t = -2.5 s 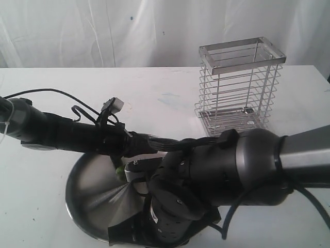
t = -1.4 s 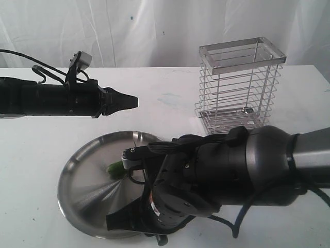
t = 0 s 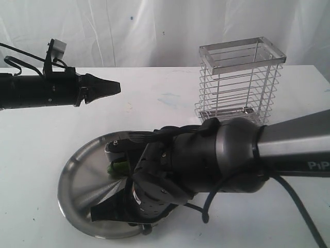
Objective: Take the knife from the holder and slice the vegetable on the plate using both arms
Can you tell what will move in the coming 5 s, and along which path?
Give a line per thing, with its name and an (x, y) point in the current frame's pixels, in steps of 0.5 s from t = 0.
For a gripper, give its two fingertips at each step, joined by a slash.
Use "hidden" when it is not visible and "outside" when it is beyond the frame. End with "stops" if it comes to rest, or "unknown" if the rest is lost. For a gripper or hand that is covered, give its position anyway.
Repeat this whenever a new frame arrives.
round steel plate: (122, 184) (122, 184) (122, 184) (122, 184) (122, 184) (121, 185) (119, 185) (116, 186) (114, 187) (114, 189) (113, 193)
black knife: (138, 186) (139, 187) (139, 188) (139, 188) (139, 188) (139, 188) (139, 188) (137, 190) (137, 191) (137, 193) (138, 197)
green cucumber: (123, 168) (123, 168) (123, 169) (123, 169) (123, 169) (122, 169) (120, 171) (117, 173) (115, 174) (115, 176) (116, 179)
robot's left gripper: (122, 89)/(123, 89) (122, 89)/(123, 89) (124, 114)/(125, 113) (131, 138)/(131, 138) (130, 145)/(131, 144) (128, 149)/(128, 149) (126, 152)/(127, 152) (124, 157)/(125, 157) (123, 159)/(124, 158) (126, 155)/(127, 155) (129, 153)/(130, 152)
robot's right gripper: (134, 214)/(144, 211) (135, 217)/(146, 214) (135, 217)/(146, 214) (135, 217)/(146, 214) (135, 217)/(146, 214) (136, 217)/(146, 214) (136, 217)/(146, 214) (136, 219)/(146, 216) (135, 227)/(145, 223) (136, 230)/(146, 227) (137, 238)/(147, 234)

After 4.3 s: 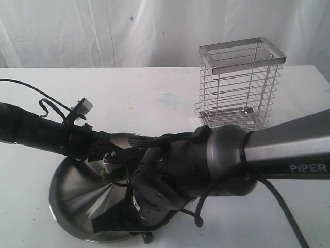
round steel plate: (114, 188) (113, 192) (114, 195) (116, 198) (117, 197) (119, 197) (122, 201) (125, 204) stops
black knife: (137, 192) (137, 196) (140, 200) (142, 204) (142, 204) (142, 204) hidden hidden hidden hidden hidden
green cucumber: (115, 174) (115, 178) (117, 182) (119, 186) (120, 186) (122, 187) (124, 191) (126, 194) stops
robot's left gripper: (124, 157)/(125, 156) (128, 154)/(129, 153) (130, 153)/(131, 152) (125, 140)/(126, 140) (127, 166)/(129, 166) (127, 170)/(128, 170) (127, 172)/(128, 172) (126, 171)/(127, 171) (124, 149)/(125, 149) (132, 167)/(133, 167) (135, 159)/(136, 159)
robot's right gripper: (136, 228)/(146, 224) (135, 236)/(145, 233) (141, 242)/(151, 238) (144, 246)/(155, 241) (143, 246)/(154, 241) (142, 247)/(153, 243) outside/(160, 247) outside outside outside outside/(165, 246)

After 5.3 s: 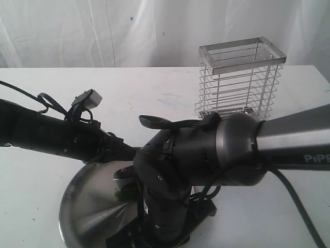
round steel plate: (125, 204) (125, 204) (124, 204) (123, 204) (122, 204) (122, 204) (122, 204) (120, 203) (115, 201) stops
black knife: hidden hidden hidden hidden hidden hidden hidden hidden hidden (140, 223) (142, 216)
green cucumber: (129, 195) (129, 195) (128, 194) (127, 194) (126, 193) (126, 193) (126, 193) (123, 196) (112, 211) (104, 229) (101, 234)
robot's left gripper: (136, 155)/(137, 155) (130, 178)/(131, 178) (125, 175)/(126, 175) (111, 163)/(112, 163) (134, 148)/(135, 147) (134, 159)/(135, 158) (139, 173)/(140, 173) (136, 170)/(138, 170) (136, 163)/(138, 162) (137, 161)/(139, 161) (143, 122)/(144, 121)

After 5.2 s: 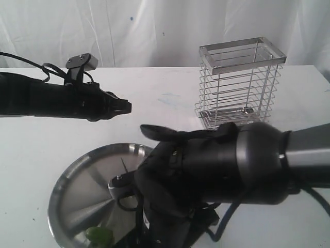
black knife: (143, 213) (164, 176) (164, 181) (161, 187) (146, 192) (127, 197) (120, 198) stops
cucumber slice: hidden (129, 187) (129, 186) (127, 186) (119, 185) (108, 185) (104, 184) stops
robot's left gripper: (132, 109)/(133, 109) (92, 108)/(93, 108) (89, 120)/(90, 120) (90, 120)/(91, 119) (93, 102)/(95, 102) outside outside stops
robot's right gripper: outside (164, 213)/(174, 211) (169, 219)/(178, 216) (163, 213)/(176, 210) (156, 203)/(173, 197) (210, 89)/(210, 89) outside outside outside outside outside

